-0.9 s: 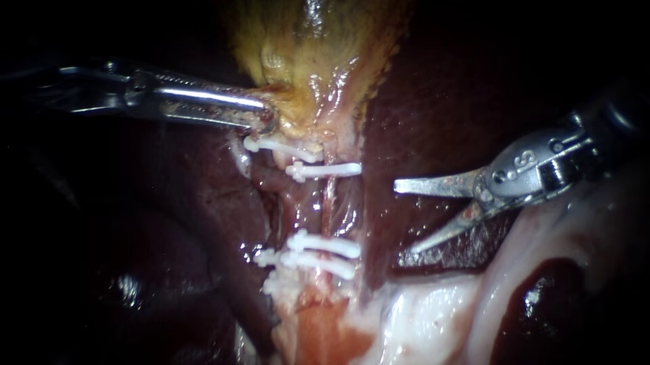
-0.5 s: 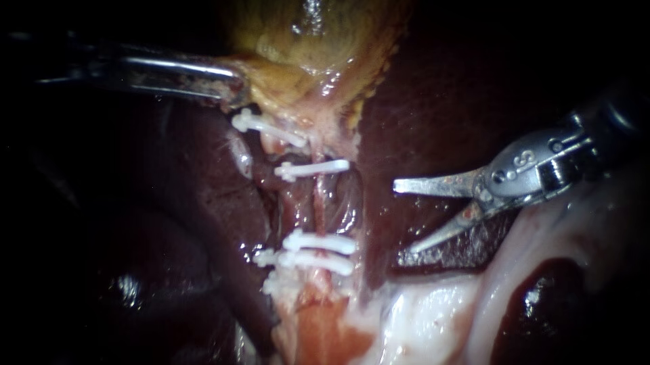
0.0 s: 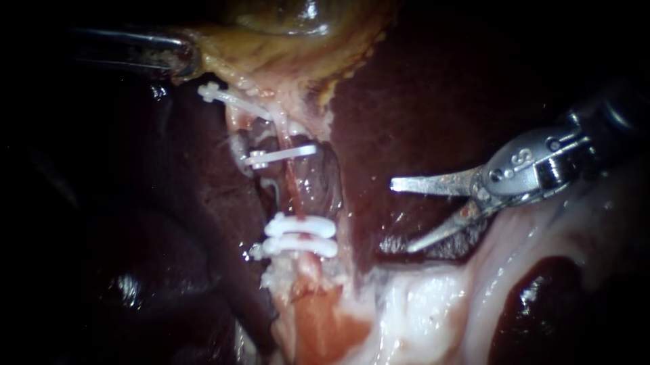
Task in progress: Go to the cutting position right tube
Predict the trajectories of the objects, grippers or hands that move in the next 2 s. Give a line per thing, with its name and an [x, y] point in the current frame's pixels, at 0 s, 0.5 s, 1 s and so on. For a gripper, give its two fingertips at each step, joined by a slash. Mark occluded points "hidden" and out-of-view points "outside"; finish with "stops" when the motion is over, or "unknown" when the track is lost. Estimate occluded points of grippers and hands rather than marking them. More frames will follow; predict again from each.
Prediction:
right gripper: [391, 184]/[408, 249] [337, 169]/[342, 228] [288, 162]/[282, 216] [246, 177]/[245, 226] [224, 193]/[227, 242]

